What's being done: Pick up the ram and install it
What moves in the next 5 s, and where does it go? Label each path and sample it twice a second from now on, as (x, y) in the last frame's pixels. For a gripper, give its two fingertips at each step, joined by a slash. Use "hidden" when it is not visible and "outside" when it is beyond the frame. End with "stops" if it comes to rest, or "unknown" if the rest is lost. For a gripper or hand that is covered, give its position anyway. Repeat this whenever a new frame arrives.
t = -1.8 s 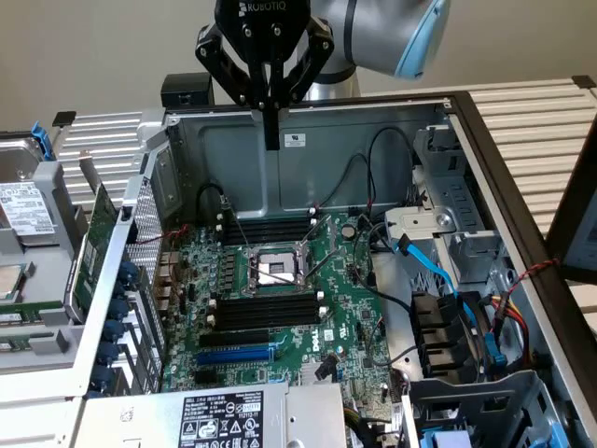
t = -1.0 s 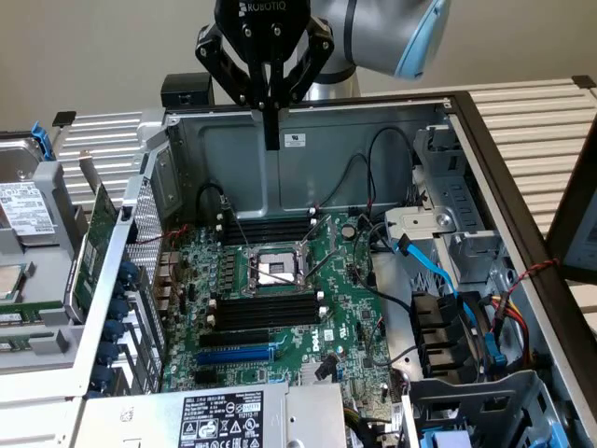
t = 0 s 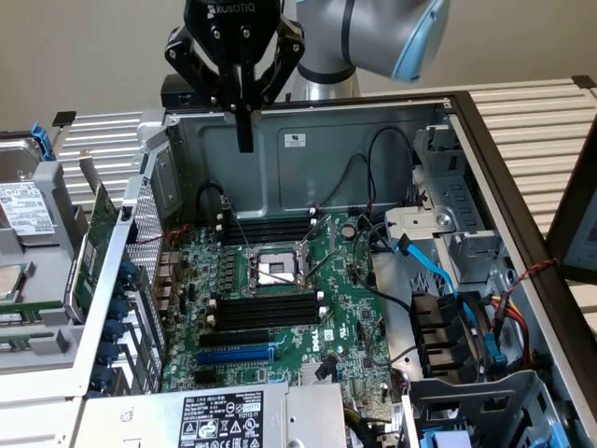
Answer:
black Robotiq gripper: (243, 152)/(250, 152) (221, 154)/(228, 154) (200, 156)/(206, 156) (177, 157)/(184, 157) (155, 159)/(162, 159) (132, 161)/(139, 161) (109, 163)/(116, 163) (86, 164)/(93, 164) (64, 167)/(72, 167) (44, 168)/(51, 168) (24, 172)/(32, 172)

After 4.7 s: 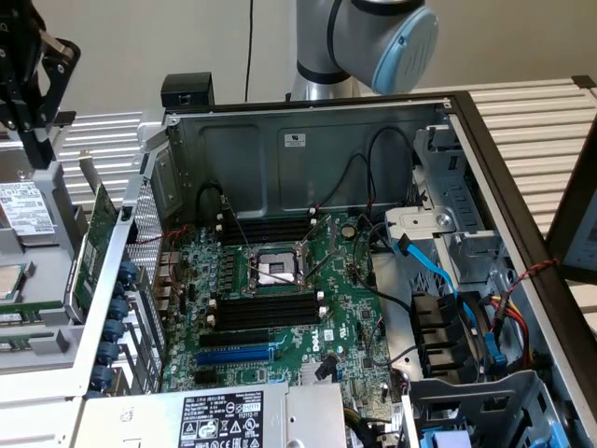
black Robotiq gripper: (36, 169)/(44, 169) (18, 173)/(26, 173) (4, 176)/(11, 176) outside outside outside outside outside outside outside outside

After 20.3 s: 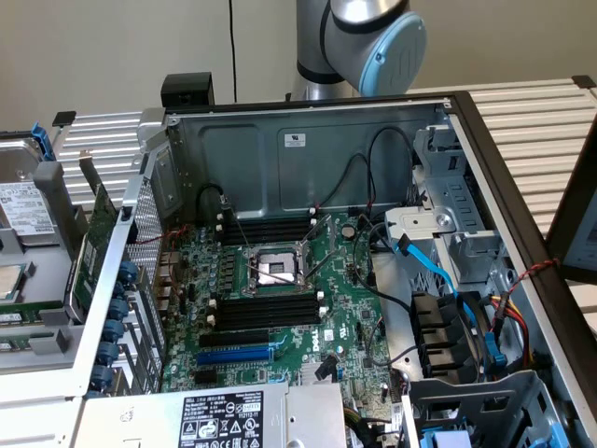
black Robotiq gripper: outside outside outside (0, 308)/(4, 281) (0, 318)/(6, 289) (0, 328)/(8, 296) (1, 336)/(11, 303) (4, 343)/(13, 309) (7, 349)/(15, 315) (8, 351)/(16, 321) (8, 352)/(17, 324)

